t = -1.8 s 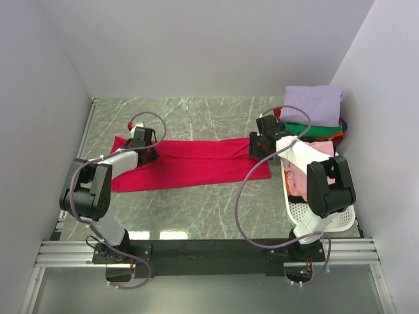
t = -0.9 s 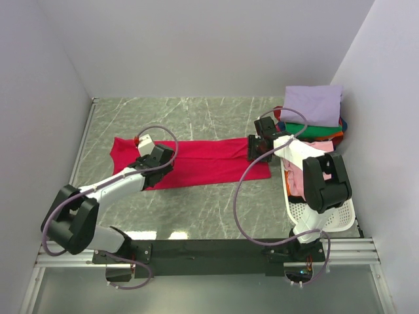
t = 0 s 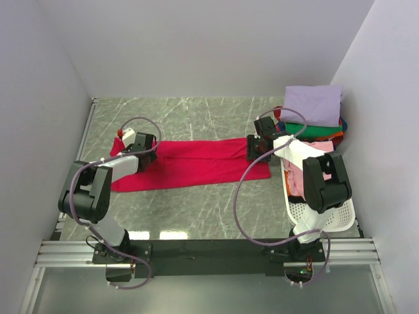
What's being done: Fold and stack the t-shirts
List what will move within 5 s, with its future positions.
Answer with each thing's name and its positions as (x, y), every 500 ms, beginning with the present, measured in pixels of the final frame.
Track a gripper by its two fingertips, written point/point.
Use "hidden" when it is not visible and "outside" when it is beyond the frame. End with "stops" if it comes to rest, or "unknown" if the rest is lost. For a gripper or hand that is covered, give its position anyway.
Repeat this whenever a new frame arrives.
red t-shirt: (187, 164) (187, 164) (187, 164) (187, 164) (187, 164) (187, 164) (187, 164) (180, 159) (174, 155) stops
robot's left gripper: (136, 164)/(148, 157) (137, 172)/(149, 164) (136, 177)/(148, 168) (137, 156)/(149, 147) (137, 161)/(149, 152) (135, 174)/(148, 165) (136, 162)/(148, 151) (130, 150)/(140, 138) (125, 144)/(134, 132) stops
robot's right gripper: (247, 161)/(257, 161) (247, 160)/(257, 161) (247, 160)/(257, 161) (247, 160)/(257, 161) (247, 161)/(257, 161) (247, 161)/(257, 161) (245, 147)/(256, 147) (246, 148)/(256, 148) (245, 147)/(254, 148) (247, 150)/(247, 150) (252, 149)/(252, 149)

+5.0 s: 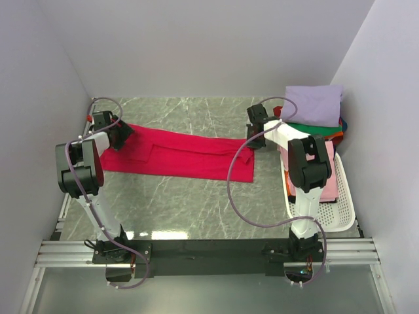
robot's right gripper: (252, 149)/(252, 149) (253, 151)/(260, 152) (240, 158)/(247, 159) (242, 158)/(242, 158) (245, 154)/(245, 154) (243, 172)/(246, 172) (239, 165)/(244, 164) (235, 165)/(240, 164) (234, 167)/(239, 166) (239, 165)/(239, 165) (237, 155)/(237, 155)

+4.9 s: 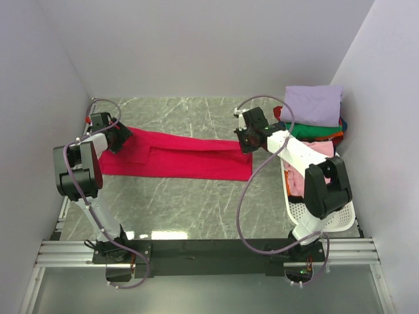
robot's right gripper: (242, 151)/(242, 151) (232, 174)/(234, 172) (243, 159)/(247, 158) (243, 154)/(248, 154) (245, 151)/(250, 151) (247, 153)/(247, 153) (251, 138)/(251, 138) (252, 142)/(258, 143) (248, 145)/(254, 145) (245, 146)/(249, 147) (244, 147)/(247, 147)

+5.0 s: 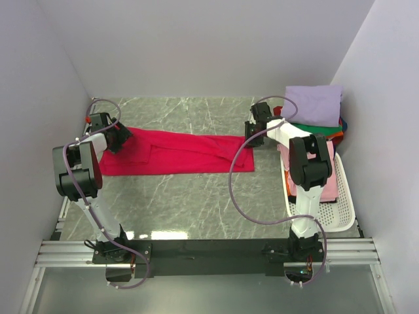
robot's left gripper: (122, 147)/(132, 136) (122, 147)/(132, 136) (122, 147)/(132, 136) (122, 147)/(132, 136) (122, 147)/(132, 136) (121, 147)/(131, 135) (123, 151)/(133, 138) (126, 150)/(136, 137) (126, 137)/(136, 125) (131, 128)/(142, 118) (161, 119)/(174, 112)
robot's right gripper: (244, 147)/(247, 147) (244, 147)/(248, 147) (247, 147)/(247, 147) (248, 140)/(248, 140) (249, 135)/(249, 135) (248, 139)/(255, 139) (242, 138)/(252, 139) (243, 146)/(251, 146) (242, 154)/(247, 154) (232, 174)/(238, 174) (218, 196)/(227, 195)

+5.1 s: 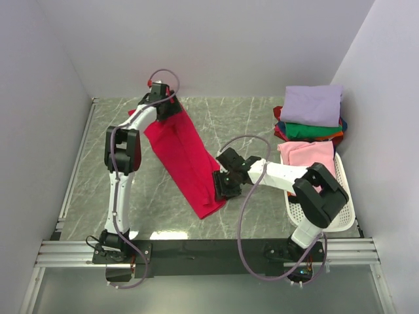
red t-shirt: (183, 159) (183, 155) (184, 155) (186, 156) (191, 161) (195, 162) stops
robot's left gripper: (167, 118)/(180, 111) (146, 99)/(161, 91) (140, 128)/(154, 120) (143, 121)/(157, 113) (159, 116)/(174, 111) (179, 110)/(195, 107) (154, 104)/(172, 98) (172, 168)/(190, 165) (184, 193)/(203, 193) (183, 206)/(197, 207) (187, 214)/(194, 214)
robot's right gripper: (216, 200)/(225, 198) (212, 163)/(223, 161) (215, 167)/(225, 165) (219, 176)/(221, 176) (218, 192)/(218, 192) (212, 195)/(214, 195) (214, 190)/(223, 188) (223, 199)/(233, 197) (228, 204)/(237, 203) (228, 207)/(238, 206) (225, 211)/(234, 210)

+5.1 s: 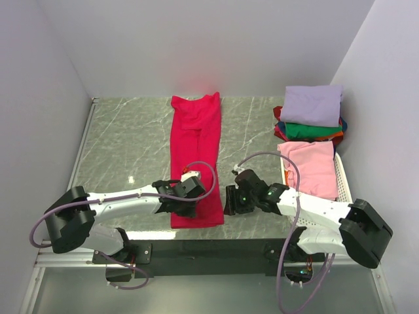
robot's left gripper: (191, 214)/(194, 215) (207, 206)/(207, 206) (215, 194)/(215, 194) (220, 188)/(220, 188) (220, 185)/(220, 185) (212, 190)/(212, 190) (213, 193)/(213, 193) (213, 193)/(213, 193) (202, 209)/(202, 209) (193, 217)/(193, 217) (187, 221)/(188, 221)
robot's right gripper: (224, 212)/(233, 211) (220, 213)/(230, 210) (217, 216)/(227, 213) (213, 207)/(224, 205) (217, 211)/(228, 210) (222, 217)/(233, 216) (214, 218)/(228, 216) (219, 215)/(235, 214) (223, 218)/(239, 217) (225, 222)/(241, 221) (222, 223)/(238, 222)

